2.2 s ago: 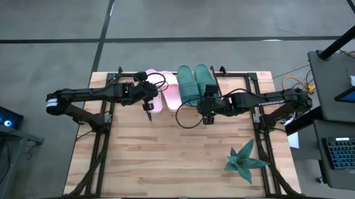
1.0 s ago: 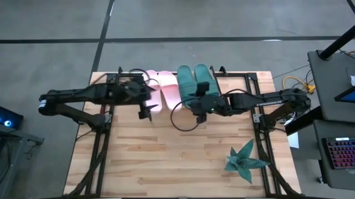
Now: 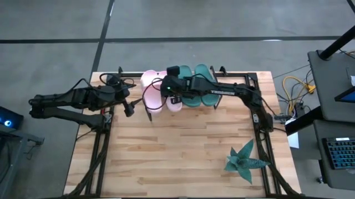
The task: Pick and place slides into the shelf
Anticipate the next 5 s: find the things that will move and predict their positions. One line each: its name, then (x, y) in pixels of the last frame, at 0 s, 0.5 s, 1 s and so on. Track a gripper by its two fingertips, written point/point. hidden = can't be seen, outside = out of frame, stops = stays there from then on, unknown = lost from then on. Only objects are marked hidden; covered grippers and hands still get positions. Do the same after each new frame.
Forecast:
robot's left gripper: (136, 85)/(142, 97) (135, 87)/(141, 99) (135, 87)/(141, 99) (135, 87)/(141, 99) (135, 87)/(141, 99) (139, 89)/(144, 101) (142, 88)/(147, 100) (156, 103)/(158, 115) (157, 110)/(157, 120) (156, 106)/(156, 115) (155, 105)/(156, 112)
robot's right gripper: (168, 86)/(167, 79) (170, 82)/(170, 78) (173, 77)/(173, 77) (173, 80)/(173, 79) (174, 82)/(174, 78) (175, 81)/(175, 74) (176, 85)/(177, 76) (187, 83)/(189, 74) (191, 78)/(193, 69) stops

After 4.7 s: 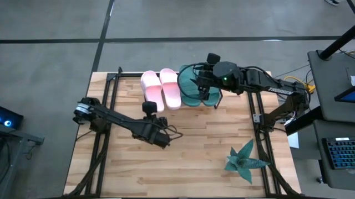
robot's left gripper: (155, 106)/(155, 114) (155, 106)/(156, 111) (155, 105)/(156, 107) (157, 107)/(158, 109) (156, 109)/(157, 110) (157, 110)/(158, 112) (157, 109)/(157, 111) (156, 107)/(157, 109) (158, 110)/(159, 112) stops

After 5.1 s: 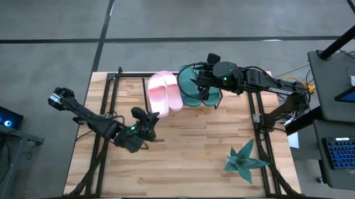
pink slide sandal: (158, 96) (159, 106) (159, 113) (160, 121) (157, 119) (157, 115) (157, 112) (157, 108) (158, 104) (155, 101) (152, 96)
pink slide sandal: (170, 91) (170, 91) (170, 91) (170, 91) (170, 91) (170, 88) (170, 85) (170, 82) stops
robot's left gripper: (159, 112)/(159, 114) (157, 124)/(158, 126) (157, 133)/(158, 134) (157, 140)/(158, 142) (155, 138)/(156, 139) (159, 130)/(159, 131) (160, 129)/(160, 131) (159, 126)/(160, 127) (158, 123)/(158, 124) (155, 121)/(155, 122) (154, 113)/(154, 114)

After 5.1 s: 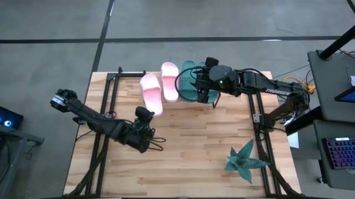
pink slide sandal: (151, 95) (150, 90) (151, 87) stops
robot's left gripper: (154, 112)/(154, 114) (154, 107)/(154, 108) (156, 102)/(155, 108) (154, 106)/(155, 118) (146, 113)/(151, 124) (139, 120)/(147, 131) stops
robot's right gripper: (191, 82)/(193, 73) (190, 82)/(193, 73) (191, 82)/(193, 73) (191, 82)/(193, 73) (198, 82)/(200, 73) (206, 92)/(207, 84) (208, 94)/(209, 87) (208, 92)/(209, 85) (209, 89)/(209, 88) (210, 87)/(210, 87) (209, 90)/(210, 88)

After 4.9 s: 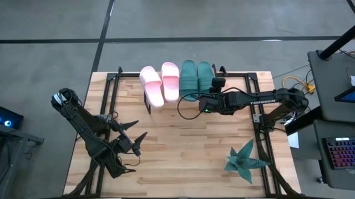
robot's left gripper: (139, 121)/(146, 132) (139, 122)/(147, 132) (139, 122)/(147, 132) (139, 122)/(147, 133) (140, 122)/(147, 133) (140, 122)/(147, 133) (140, 122)/(147, 133) (140, 122)/(147, 133) (140, 122)/(147, 133) (137, 124)/(144, 135) (136, 127)/(143, 138)
robot's right gripper: (210, 89)/(210, 88) (209, 95)/(210, 88) (198, 100)/(199, 92) (192, 95)/(192, 88) (192, 89)/(192, 85) (193, 87)/(193, 87) (196, 88)/(196, 87) (196, 90)/(196, 86) (183, 100)/(183, 92) (167, 99)/(167, 91) (156, 89)/(155, 81)

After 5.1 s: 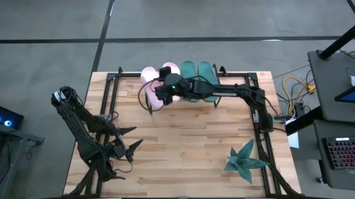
pink slide sandal: (153, 88) (153, 88) (154, 86) (156, 81) (156, 79) (155, 81) (156, 82) (158, 82) stops
robot's right gripper: (155, 87)/(154, 79) (152, 81)/(151, 75) (154, 77)/(154, 77) (157, 71)/(157, 71) (159, 68)/(159, 68) (157, 71)/(157, 70) (157, 73)/(157, 73) (159, 74)/(160, 74) (160, 78)/(160, 78) (160, 79)/(161, 77) (159, 82)/(159, 75)

